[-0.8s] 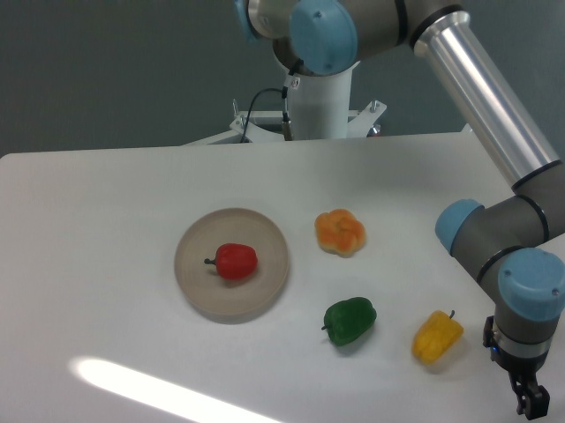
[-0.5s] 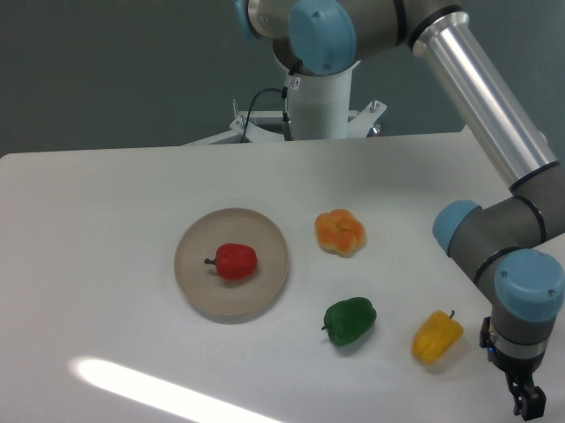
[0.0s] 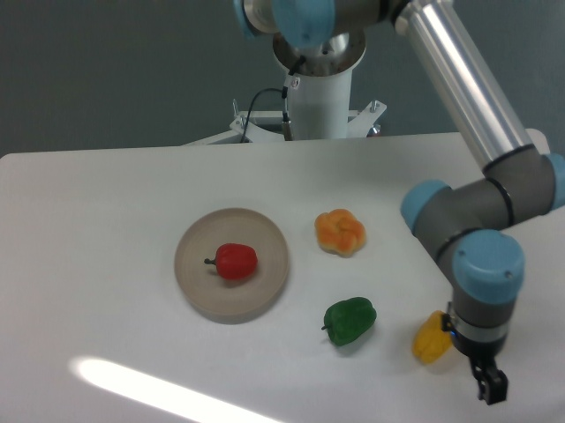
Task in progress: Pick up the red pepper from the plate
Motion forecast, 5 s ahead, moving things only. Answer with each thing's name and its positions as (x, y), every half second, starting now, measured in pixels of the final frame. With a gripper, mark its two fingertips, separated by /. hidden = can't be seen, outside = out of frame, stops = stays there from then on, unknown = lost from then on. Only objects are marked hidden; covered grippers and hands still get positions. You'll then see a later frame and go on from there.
red pepper: (235, 262) (235, 262) (235, 262) (235, 262) (235, 262) (235, 262) (235, 262) (235, 262) (235, 262) (238, 266) (281, 274)
robot gripper: (495, 399)/(478, 367) (392, 347)/(376, 316) (325, 297)/(309, 268) (275, 281)/(261, 253) (250, 277)/(237, 249) (245, 281)/(232, 253) (243, 281)/(231, 253) (240, 281)/(230, 255) (239, 282)/(229, 256) (241, 283)/(232, 259) (289, 292)/(278, 266)

